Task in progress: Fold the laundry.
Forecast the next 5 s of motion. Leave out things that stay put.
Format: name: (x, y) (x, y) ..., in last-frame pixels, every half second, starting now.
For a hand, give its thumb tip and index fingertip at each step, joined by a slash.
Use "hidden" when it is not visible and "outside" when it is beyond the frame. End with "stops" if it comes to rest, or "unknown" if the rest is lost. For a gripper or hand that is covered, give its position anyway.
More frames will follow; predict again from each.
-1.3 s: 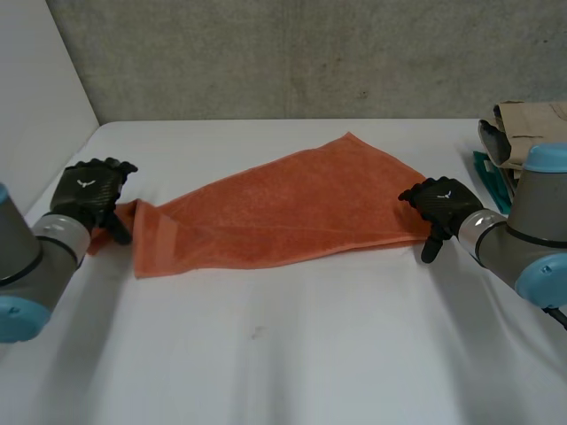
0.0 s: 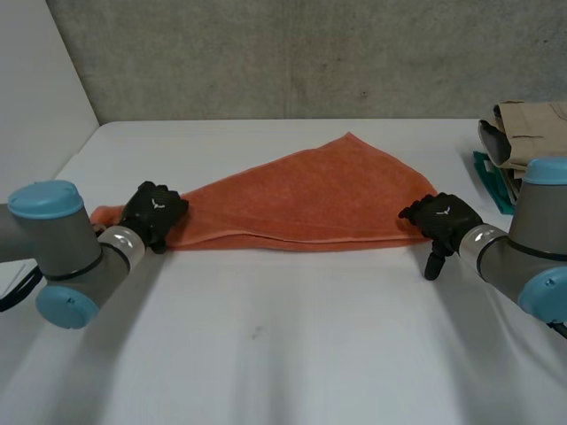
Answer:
orange towel: (292, 203) (272, 206) (250, 204) (221, 183) (250, 186) (278, 190) (300, 197) (299, 219) (296, 226) (290, 211) (283, 195)
left black-gloved robot hand: (161, 250)/(186, 205) (148, 208)/(162, 180) (136, 161)/(140, 145) (127, 89)/(124, 73) (127, 113)/(125, 99) (128, 138)/(126, 125) (123, 166)/(122, 155) (95, 210)/(96, 199) (85, 235)/(87, 224) (101, 230)/(104, 219) (116, 226)/(122, 214)
right black-gloved robot hand: (430, 277)/(400, 216) (431, 269)/(403, 208) (430, 252)/(407, 198) (419, 196)/(415, 181) (417, 209)/(413, 194) (416, 222)/(410, 208) (431, 235)/(424, 221) (513, 243)/(503, 231) (547, 243)/(536, 231) (512, 229)/(502, 218) (476, 216)/(468, 205)

